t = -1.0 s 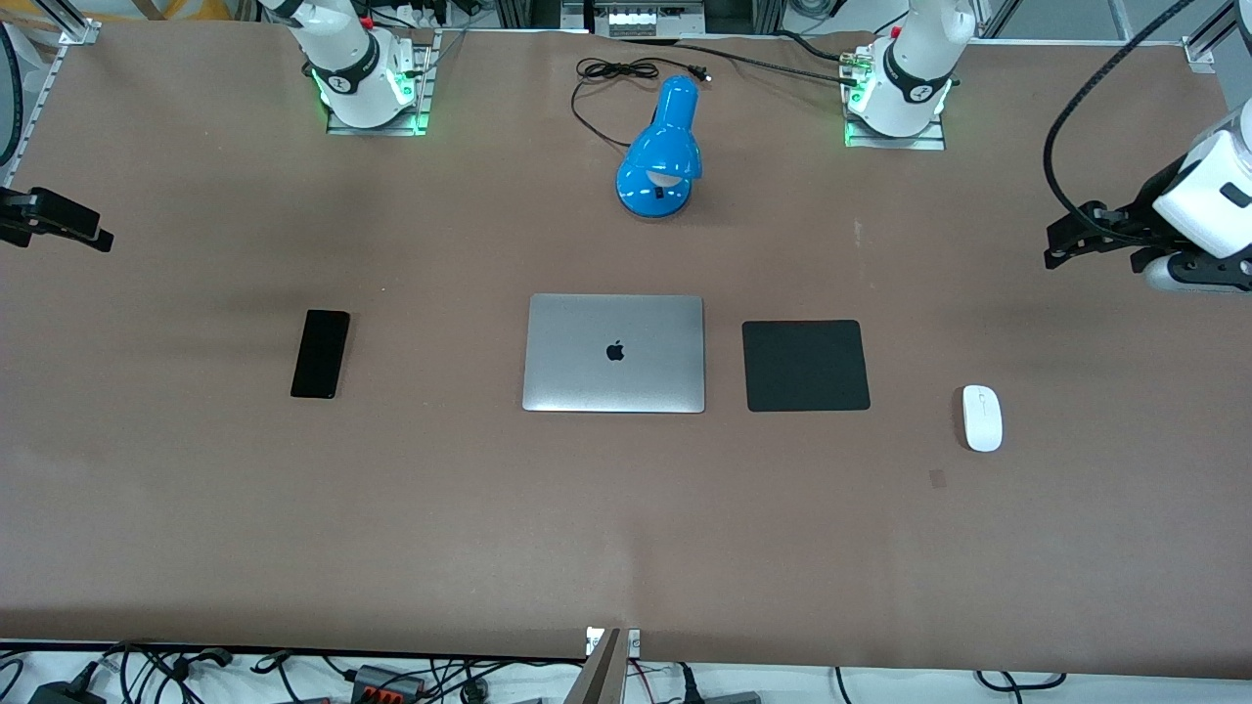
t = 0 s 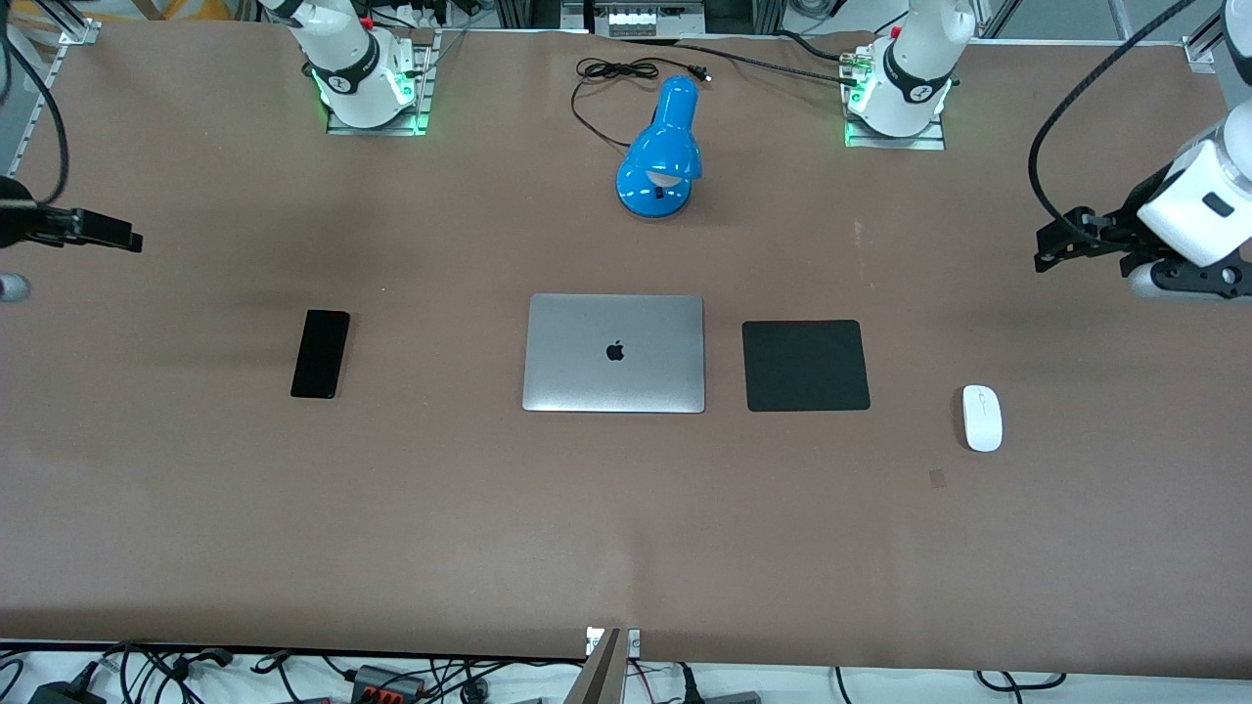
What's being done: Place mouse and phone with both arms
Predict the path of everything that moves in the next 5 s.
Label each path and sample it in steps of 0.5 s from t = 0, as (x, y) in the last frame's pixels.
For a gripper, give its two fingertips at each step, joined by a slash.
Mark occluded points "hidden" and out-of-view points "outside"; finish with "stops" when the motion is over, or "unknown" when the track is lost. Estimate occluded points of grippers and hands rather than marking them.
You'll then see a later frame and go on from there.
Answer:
black smartphone: (321, 354) (321, 354) (321, 354) (321, 354) (321, 354) (321, 354) (374, 360) (446, 354) (461, 358) stops
white computer mouse: (982, 417) (982, 417) (982, 417) (982, 417) (982, 417) (982, 417) (986, 422) (943, 396) (848, 375) (808, 365) (808, 361)
robot's left gripper: (1038, 266)/(1116, 271) (1025, 326)/(1091, 324) (976, 415)/(1033, 419) (970, 419)/(1024, 425) (961, 423)/(1013, 430) (960, 422)/(995, 427) (965, 427)/(999, 432) (926, 400)/(961, 406) (823, 376)/(856, 379) (791, 368)/(823, 370) (788, 364)/(823, 366)
robot's right gripper: (69, 240)/(138, 245) (154, 301)/(214, 307) (244, 326)/(295, 339) (286, 326)/(334, 338) (302, 335)/(349, 342) (305, 339)/(349, 345) (349, 352)/(389, 352) (430, 340)/(471, 337) (445, 344)/(484, 345) (447, 345)/(493, 351) (363, 364)/(417, 380)

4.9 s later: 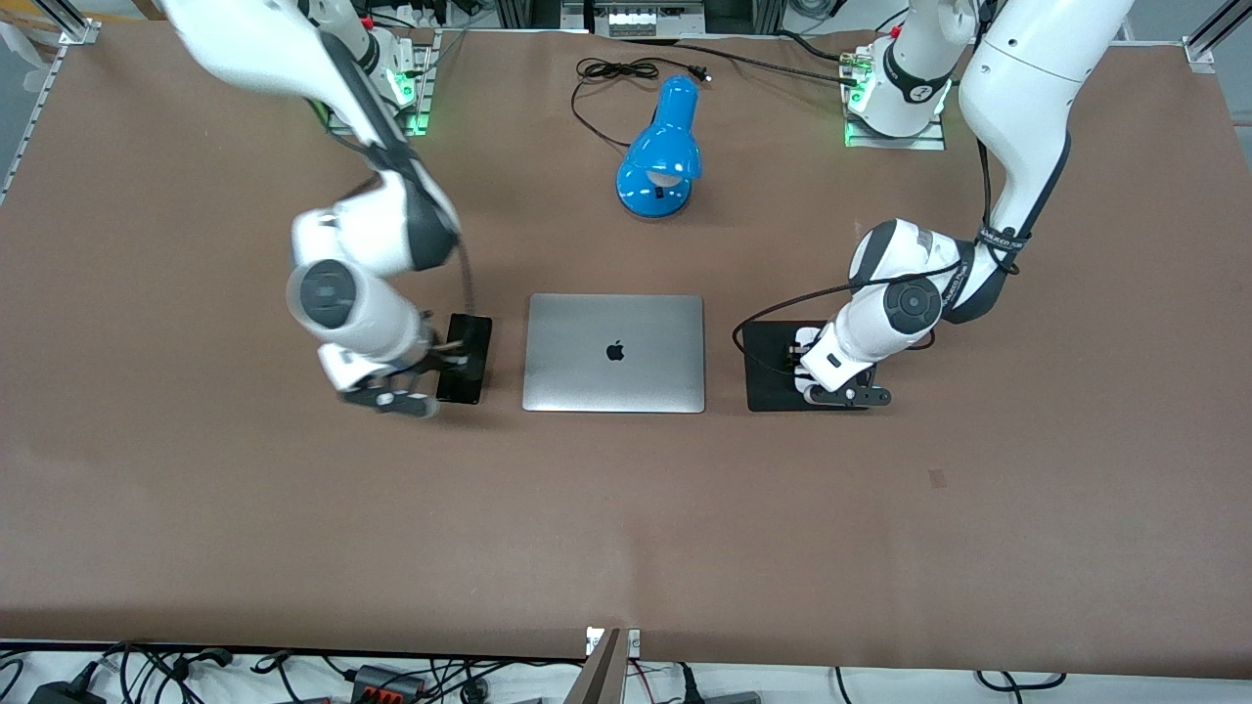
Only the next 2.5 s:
robot's left gripper: (789, 365)/(822, 367) (783, 363)/(831, 366) (813, 364)/(868, 366) (897, 341)/(964, 337) (1010, 293)/(1088, 299) (1034, 258)/(1115, 262)
robot's right gripper: (417, 364)/(469, 375) (218, 338)/(276, 355) (117, 281)/(177, 298) (52, 280)/(117, 299) (56, 252)/(126, 268) (54, 258)/(128, 267)

